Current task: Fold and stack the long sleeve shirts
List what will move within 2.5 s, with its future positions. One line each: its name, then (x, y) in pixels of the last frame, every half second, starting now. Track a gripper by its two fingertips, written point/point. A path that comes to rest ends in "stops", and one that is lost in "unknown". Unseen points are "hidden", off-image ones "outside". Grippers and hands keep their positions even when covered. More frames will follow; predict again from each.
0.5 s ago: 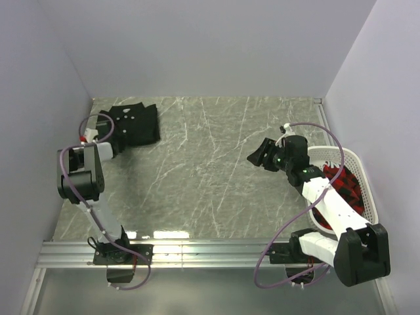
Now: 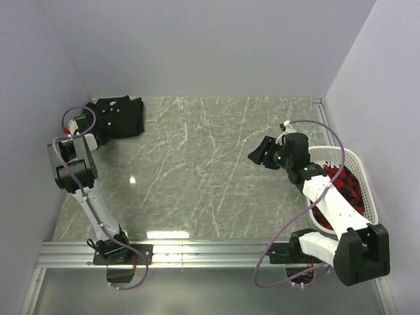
robot's left gripper: (110, 133)/(110, 133) (107, 133)/(109, 128) (99, 153)/(104, 134) (93, 119)/(112, 106) (83, 161)/(106, 150) (84, 174)/(105, 159)
robot's right gripper: (249, 155)/(259, 158) (252, 155)/(262, 158) (266, 149)/(280, 154) (287, 144)/(307, 152) (304, 159)/(326, 167) (304, 162)/(327, 169)

